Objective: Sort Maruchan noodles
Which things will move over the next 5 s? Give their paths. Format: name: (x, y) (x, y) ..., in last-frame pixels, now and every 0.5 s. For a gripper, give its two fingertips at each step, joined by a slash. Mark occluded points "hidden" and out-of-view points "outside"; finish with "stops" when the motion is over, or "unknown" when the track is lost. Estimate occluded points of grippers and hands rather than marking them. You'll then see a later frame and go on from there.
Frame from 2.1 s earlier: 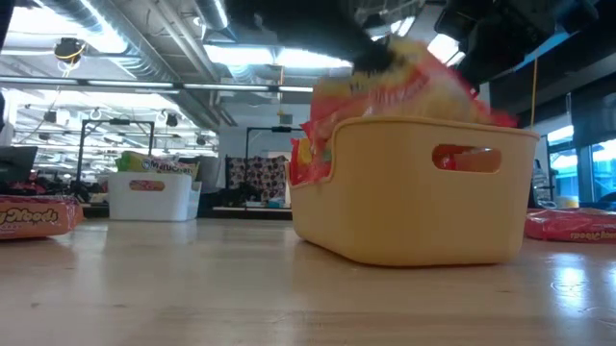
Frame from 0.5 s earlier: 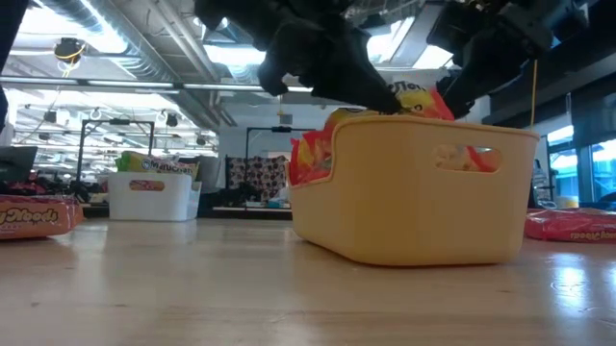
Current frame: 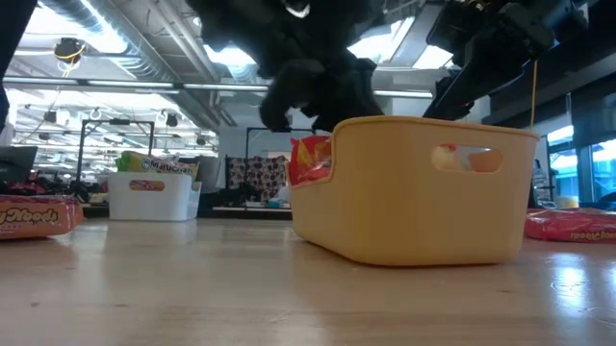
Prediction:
red and yellow Maruchan ramen packet: (398, 173) (397, 170) (391, 161) (389, 154) (391, 153) (392, 162) (388, 174) (385, 178) (385, 176) (385, 185) (387, 185)
left gripper: (385, 142)/(379, 136) (395, 131)/(388, 127) (401, 129)/(395, 125) (404, 118)/(398, 114) (410, 118)/(404, 114) (413, 139)/(406, 135) (399, 159)/(392, 155) (406, 154)/(399, 151) (378, 115)/(375, 110) (309, 163)/(305, 159) (304, 208)/(301, 203)
right gripper: (423, 127)/(418, 119) (425, 118)/(420, 111) (422, 100)/(415, 96) (420, 129)/(412, 123) (448, 156)/(431, 136) (463, 166)/(441, 145) (466, 168)/(444, 149) (462, 168)/(441, 146) (452, 159)/(410, 154) (493, 136)/(472, 130) (523, 193)/(507, 189)

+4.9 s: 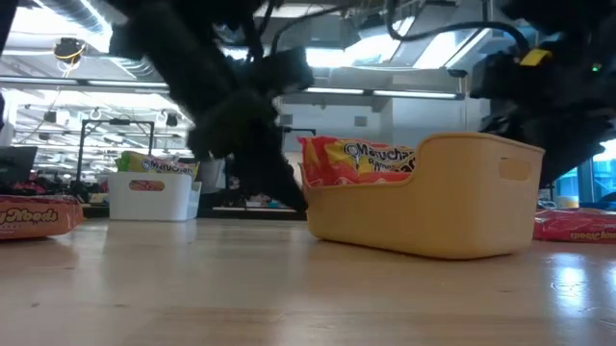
yellow plastic basket: (422, 195) (401, 195) stops
left gripper: (307, 210)/(304, 206) (294, 196)/(291, 191) (288, 176)/(284, 173) (296, 189)/(299, 184) (304, 185)/(307, 179) (305, 185)/(308, 179) (305, 185)/(308, 179) (304, 171)/(308, 165) (303, 158)/(307, 152) (302, 144)/(307, 138) (347, 109)/(354, 97)
right gripper: (531, 194)/(515, 190) (491, 186)/(476, 183) (449, 148)/(440, 142) (396, 111)/(391, 107) (388, 112)/(382, 107) (400, 150)/(391, 144) (409, 173)/(397, 168) (402, 152)/(392, 146) (396, 130)/(388, 125) (389, 109)/(383, 103) (389, 109)/(383, 103)

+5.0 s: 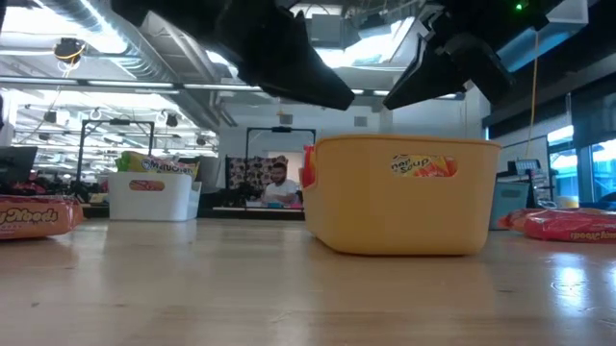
red and yellow Maruchan ramen packet: (393, 186) (393, 186) (393, 186) (393, 186) (393, 186) (393, 186) (392, 185) (392, 185) (385, 172) (376, 151) (378, 151)
left gripper: (347, 109)/(354, 97) (356, 112)/(363, 100) (377, 150)/(382, 143) (371, 150)/(376, 144) (365, 151)/(369, 144) (357, 153)/(361, 146) (355, 147)/(359, 140) (353, 141)/(357, 135) (351, 135)/(355, 127) (347, 146)/(352, 136) (333, 181)/(336, 173)
right gripper: (389, 109)/(383, 103) (389, 109)/(383, 103) (390, 112)/(384, 107) (395, 127)/(388, 121) (400, 142)/(392, 136) (404, 154)/(395, 148) (409, 166)/(396, 161) (410, 173)/(396, 169) (396, 151)/(387, 146) (380, 120)/(374, 112) (383, 125)/(377, 117)

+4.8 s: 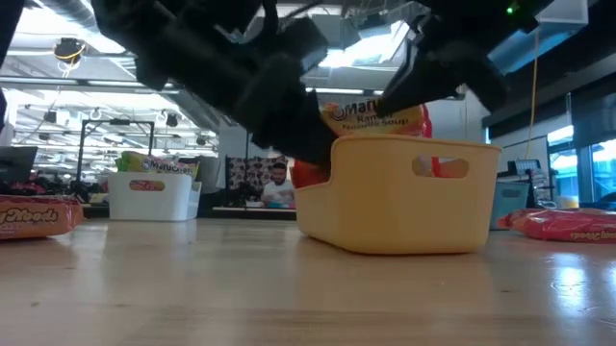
yellow plastic basket: (398, 195) (383, 196) stops
red and yellow Maruchan ramen packet: (377, 148) (380, 156) (380, 181) stops
orange Saucy Noods packet: (0, 217) (0, 217) (0, 217) (0, 217) (0, 217) (0, 217) (0, 217) (0, 217) (13, 220) (60, 223) (71, 222)
left gripper: (343, 173)/(346, 165) (318, 192)/(321, 185) (312, 188)/(315, 183) (325, 171)/(328, 165) (321, 147)/(325, 141) (264, 108)/(268, 102) outside outside outside (34, 211)/(20, 211) (35, 172)/(22, 170)
right gripper: (380, 117)/(374, 110) (386, 136)/(380, 129) (387, 155)/(377, 148) (415, 136)/(402, 125) (442, 120)/(428, 107) (458, 119)/(454, 114) (459, 117)/(454, 111) (459, 115)/(453, 109) (461, 111)/(455, 104) (476, 111)/(471, 105) (483, 115)/(478, 110)

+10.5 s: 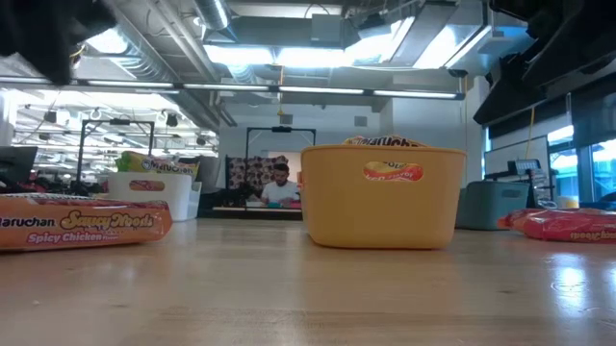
red and white Maruchan ramen packet: hidden hidden hidden hidden hidden hidden hidden (57, 65) (189, 15) (268, 22) (292, 59)
left gripper: (69, 84)/(60, 83) (0, 86)/(0, 85) (34, 114)/(24, 112) outside outside outside outside outside outside outside (306, 42)/(312, 31)
right gripper: (479, 124)/(473, 118) (479, 124)/(473, 118) (482, 125)/(475, 119) (479, 124)/(472, 118) (475, 123)/(469, 117) (472, 122)/(465, 116) (472, 122)/(465, 116) (458, 121)/(452, 114) (416, 104)/(424, 82) (367, 80)/(389, 45) (345, 64)/(357, 47)

